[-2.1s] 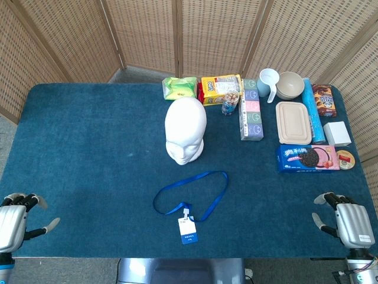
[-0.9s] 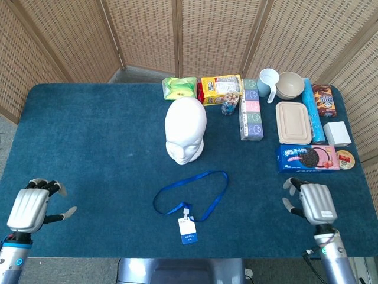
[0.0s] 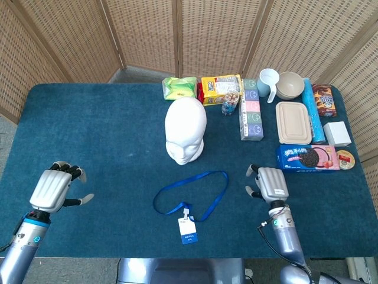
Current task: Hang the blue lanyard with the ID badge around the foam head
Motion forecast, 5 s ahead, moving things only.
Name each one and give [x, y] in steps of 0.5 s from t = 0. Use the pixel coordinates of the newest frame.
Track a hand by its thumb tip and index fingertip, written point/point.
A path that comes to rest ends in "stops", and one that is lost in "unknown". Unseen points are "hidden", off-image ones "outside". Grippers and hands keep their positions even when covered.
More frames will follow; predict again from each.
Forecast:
left hand: [93, 195]/[84, 182] [97, 192]/[89, 179] [96, 191]/[87, 178] [94, 192]/[86, 179] [94, 192]/[85, 179] [93, 192]/[84, 180] [91, 192]/[83, 180] [90, 192]/[81, 180] [90, 193]/[81, 181] [108, 186]/[101, 174] [139, 186]/[134, 174]
right hand: [246, 187]/[247, 176] [232, 186]/[233, 175] [226, 183]/[228, 172] [221, 180]/[224, 170] [220, 178]/[223, 168] [221, 176]/[223, 169] [222, 174]/[223, 171] [221, 175]/[222, 172] [220, 174]/[220, 172] stops

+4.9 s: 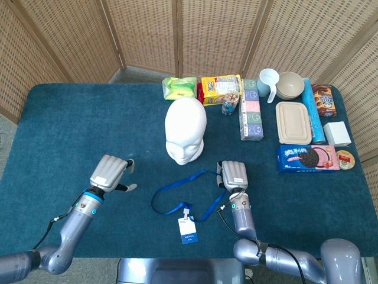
left hand: [136, 185]/[131, 172] [152, 188]/[146, 180] [160, 194]/[154, 186] [161, 195]/[155, 188] [162, 193]/[155, 188] [159, 190]/[153, 188] [159, 189]/[151, 188] [158, 188]/[150, 188] stops

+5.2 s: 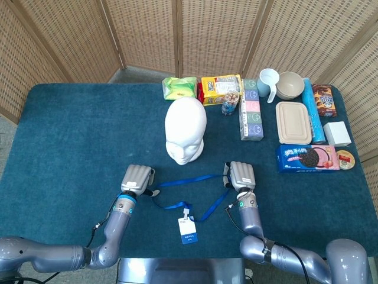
left hand: [159, 191]/[151, 184] [158, 189]/[153, 173] [157, 187]/[154, 171] [159, 187]/[157, 173] [161, 188]/[159, 175] [161, 186]/[159, 178] [161, 185]/[160, 180] [161, 187]/[161, 182] [162, 190]/[162, 182] [162, 191]/[161, 183] [161, 190]/[160, 185]

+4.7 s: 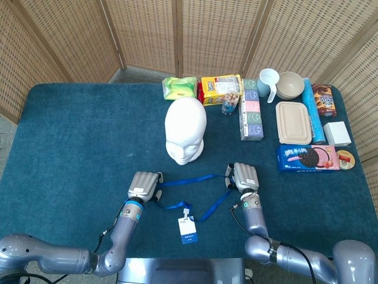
blue lanyard with ID badge: [192, 208] [192, 208] [192, 208] [192, 207] [190, 205] [187, 201] [179, 181] [179, 165] [182, 147] [187, 137] [188, 131]
left hand: [161, 191]/[161, 183] [161, 190]/[160, 186] [161, 190]/[159, 188] [160, 187]/[159, 186] [156, 183]/[155, 180] [152, 173]/[152, 170] [150, 157]/[149, 154] [152, 142]/[152, 138] [152, 128]/[152, 124] [156, 118]/[155, 115] [160, 109]/[159, 106]
right hand: [226, 178]/[227, 176] [227, 178]/[227, 176] [227, 179]/[227, 176] [225, 178]/[225, 176] [221, 177]/[221, 175] [214, 177]/[214, 174] [212, 170]/[212, 166] [218, 151]/[218, 146] [222, 131]/[222, 126] [229, 112]/[229, 108] [227, 99]/[228, 95]

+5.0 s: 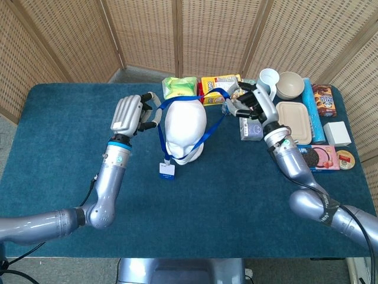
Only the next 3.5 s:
blue lanyard with ID badge: [188, 131] [188, 130] [188, 130] [189, 128] [183, 151] [182, 155] stops
left hand: [160, 109]/[159, 106] [164, 104]/[163, 101] [168, 102]/[167, 99] [172, 106]/[169, 101] [173, 109]/[161, 74] [161, 111]/[146, 69] [125, 124]/[112, 85] [79, 160]/[68, 125]
right hand: [227, 99]/[228, 95] [222, 95]/[223, 91] [220, 91]/[220, 88] [222, 89]/[223, 85] [212, 95]/[212, 79] [217, 96]/[217, 75] [236, 112]/[237, 90] [269, 142]/[270, 123]

